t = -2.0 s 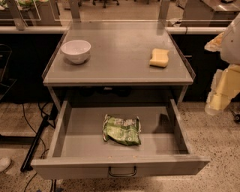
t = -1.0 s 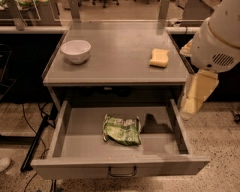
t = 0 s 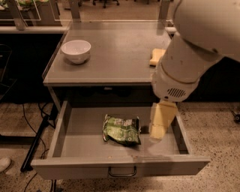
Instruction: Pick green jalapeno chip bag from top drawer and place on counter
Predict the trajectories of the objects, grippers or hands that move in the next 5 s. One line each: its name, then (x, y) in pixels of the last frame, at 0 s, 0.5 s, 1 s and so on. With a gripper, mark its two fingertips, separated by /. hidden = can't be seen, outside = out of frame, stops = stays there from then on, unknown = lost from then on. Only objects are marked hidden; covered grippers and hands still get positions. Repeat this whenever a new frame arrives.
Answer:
robot gripper: (155, 141)/(152, 78) (151, 141)/(150, 80) (140, 138)/(142, 90) (133, 136)/(136, 99) (132, 136)/(136, 100) (129, 137)/(134, 105) (129, 140)/(134, 108) (124, 141)/(128, 110) (120, 142)/(124, 111) (117, 141)/(121, 112) (117, 142)/(121, 113)

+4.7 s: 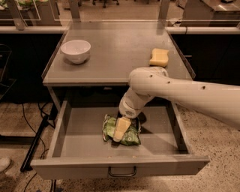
green jalapeno chip bag: (122, 130) (122, 130) (122, 130) (122, 130) (120, 131) (118, 132) (119, 131) (119, 131) (119, 129) (121, 125) (121, 120)
robot gripper: (116, 141)/(120, 112) (117, 142)/(121, 113) (118, 145)/(123, 116) (120, 148)/(125, 119) (122, 144)/(125, 124) (123, 139)/(125, 129) (123, 136)/(125, 131) (123, 136)/(125, 130) (125, 134)/(126, 128) (126, 131)/(127, 125) (127, 125)/(128, 119)

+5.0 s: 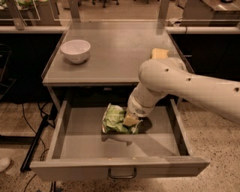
green jalapeno chip bag: (121, 120) (126, 113) (131, 105) (131, 108) (134, 108) (134, 99) (137, 91) (138, 83) (135, 76) (133, 68) (133, 63)
robot gripper: (127, 125)/(128, 119) (132, 118)/(133, 112) (136, 111)/(137, 105) (137, 113)/(137, 107) (140, 114)/(140, 107) (140, 105)/(141, 99) (143, 97)/(143, 91) (143, 89)/(144, 83) (141, 81)/(141, 75) (138, 73)/(139, 67) (137, 67)/(138, 61)

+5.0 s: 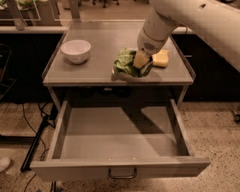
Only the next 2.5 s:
green jalapeno chip bag: (133, 63) (130, 59) (127, 59) (125, 61) stops
robot gripper: (137, 67)/(138, 61) (134, 62)/(135, 57) (131, 62)/(132, 57) (129, 64)/(129, 59) (128, 64)/(129, 59) (127, 70)/(130, 55)

